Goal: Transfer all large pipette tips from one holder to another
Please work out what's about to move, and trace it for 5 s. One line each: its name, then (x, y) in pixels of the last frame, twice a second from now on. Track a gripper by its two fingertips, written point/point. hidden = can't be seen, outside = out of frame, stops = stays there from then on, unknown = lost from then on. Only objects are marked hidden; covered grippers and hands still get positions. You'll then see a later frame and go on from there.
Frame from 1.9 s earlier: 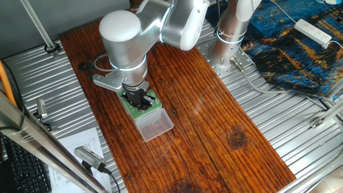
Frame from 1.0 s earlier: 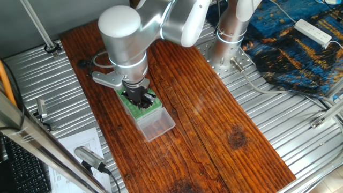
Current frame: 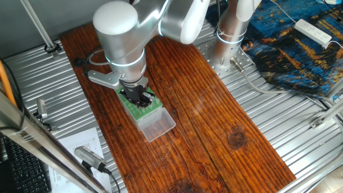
clear large pipette tip: (144, 110) (143, 109) (142, 108) (140, 106) (139, 104) (137, 100) (133, 94) (130, 84) (128, 78) stops
gripper: (141, 108)/(139, 107) (138, 105)/(136, 104) (138, 104)/(136, 103) (137, 101)/(135, 101) (135, 97)/(133, 96) (131, 92)/(129, 92) (128, 86)/(126, 85) (124, 75)/(122, 75) (125, 71)/(123, 71) (123, 69)/(120, 69) (123, 69)/(120, 69)

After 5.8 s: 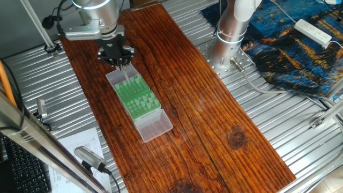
clear large pipette tip: (127, 77) (127, 77) (127, 77) (127, 77) (127, 77) (129, 81) (131, 85) (132, 86) hidden hidden hidden
gripper: (123, 69)/(121, 69) (124, 68)/(122, 68) (123, 69)/(121, 69) (124, 69)/(121, 69) (124, 69)/(121, 69) (124, 69)/(120, 69) (125, 74)/(120, 74) (130, 87)/(125, 87) (134, 96)/(129, 94) (136, 103)/(132, 101) (136, 105)/(132, 103)

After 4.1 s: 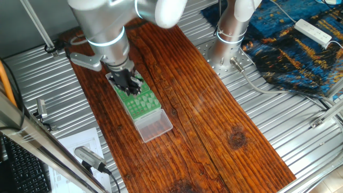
gripper: (135, 98)/(130, 96) (136, 104)/(132, 102) (137, 105)/(133, 103) (138, 105)/(134, 102) (138, 105)/(134, 102) (138, 104)/(134, 102) (139, 103)/(135, 100) stops

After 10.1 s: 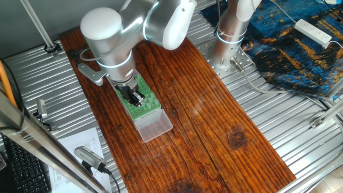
gripper: (136, 106)/(133, 103) (139, 105)/(135, 102) (138, 105)/(135, 103) (138, 105)/(135, 103) (138, 105)/(135, 102) (137, 104)/(136, 103) (137, 103)/(136, 102) (138, 102)/(136, 101) (137, 100)/(135, 99) (135, 97)/(133, 96) (132, 96)/(131, 95)

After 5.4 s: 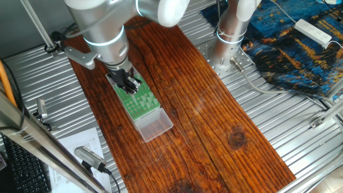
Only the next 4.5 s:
clear large pipette tip: (135, 99) (130, 94) (127, 90) (123, 86) (120, 83) (118, 79) (117, 78) (118, 78) stops
gripper: (131, 93)/(129, 92) (127, 88)/(125, 87) (122, 83)/(120, 82) (119, 78)/(117, 78) (114, 73)/(112, 73) (114, 70)/(111, 69) (113, 70)/(110, 70) (113, 69)/(111, 69) (114, 69)/(112, 69) (116, 69)/(114, 69)

